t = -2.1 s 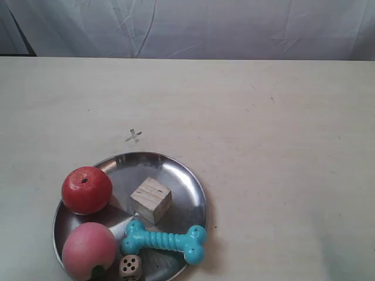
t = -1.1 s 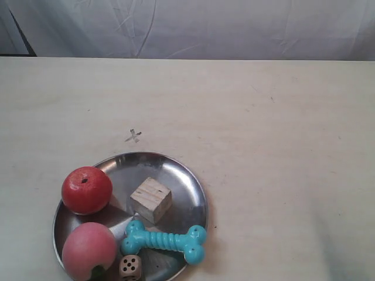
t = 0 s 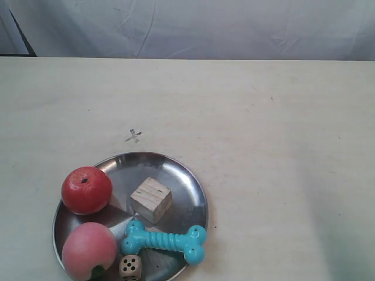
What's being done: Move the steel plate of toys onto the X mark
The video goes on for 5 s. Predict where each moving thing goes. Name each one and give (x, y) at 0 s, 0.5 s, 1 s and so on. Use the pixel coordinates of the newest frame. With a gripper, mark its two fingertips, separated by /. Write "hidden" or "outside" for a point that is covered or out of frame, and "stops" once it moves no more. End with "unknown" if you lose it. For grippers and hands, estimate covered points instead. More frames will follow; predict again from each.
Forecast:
red toy apple: (87, 190) (87, 190) (87, 190) (87, 190) (87, 190) (88, 190) (91, 188) (94, 187) (96, 186) stops
robot's left gripper: outside outside outside (1, 207)/(13, 204) (34, 222)/(61, 211) (44, 223)/(70, 212) (45, 223)/(71, 213) (53, 224)/(80, 217) (61, 230)/(86, 221) (63, 230)/(84, 223) (68, 227)/(73, 225)
robot's right gripper: outside outside (342, 72)/(342, 72) (253, 142)/(266, 147) (218, 181)/(241, 190) (209, 177)/(233, 185) (206, 181)/(230, 189) (208, 202)/(232, 210) (193, 208)/(217, 218) (178, 212)/(202, 221) (186, 218)/(193, 221)

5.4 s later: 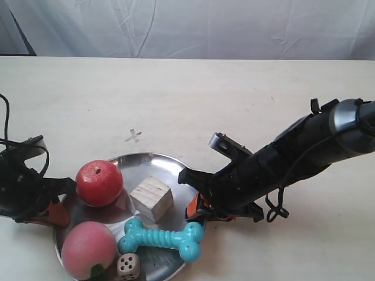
round steel plate: (129, 220) (125, 216) (118, 193) (122, 142) (127, 150) stops
red toy apple: (99, 183) (100, 174) (92, 152) (97, 132) (101, 140) (100, 143) (105, 132) stops
pink toy peach: (88, 250) (83, 239) (76, 219) (87, 167) (95, 173) (94, 177) (95, 166) stops
wooden cube: (152, 198) (150, 195) (142, 174) (141, 139) (144, 142) (142, 143) (146, 142) stops
turquoise toy bone: (161, 239) (157, 235) (147, 216) (145, 164) (152, 164) (152, 166) (154, 162) stops
small wooden die: (128, 267) (121, 259) (112, 239) (117, 184) (125, 186) (127, 189) (128, 181) stops
robot's left gripper: (68, 225)/(73, 224) (67, 213)/(72, 212) (61, 193)/(65, 193) (70, 137)/(74, 137) (72, 155)/(78, 154) (65, 161)/(82, 159) (62, 148)/(79, 147) (28, 123)/(36, 122) (30, 68)/(30, 68) outside outside
robot's right gripper: (185, 219)/(192, 222) (183, 222)/(190, 226) (176, 204)/(182, 207) (170, 154)/(176, 156) (167, 152)/(185, 159) (169, 153)/(189, 159) (188, 146)/(208, 152) (233, 113)/(249, 112) (247, 75)/(247, 75) (286, 110)/(286, 109) (299, 113)/(299, 113)

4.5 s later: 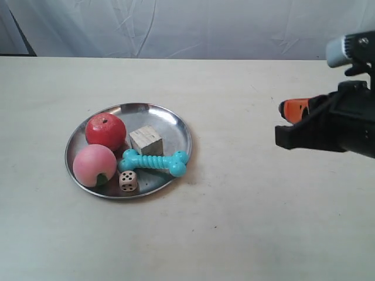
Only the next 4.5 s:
robot's right gripper: (286, 110)/(286, 109) (299, 113)/(299, 113) (299, 113)/(299, 113) (299, 113)/(299, 113) (299, 113)/(299, 113) (299, 113)/(299, 113) (316, 107)/(316, 107) outside stops

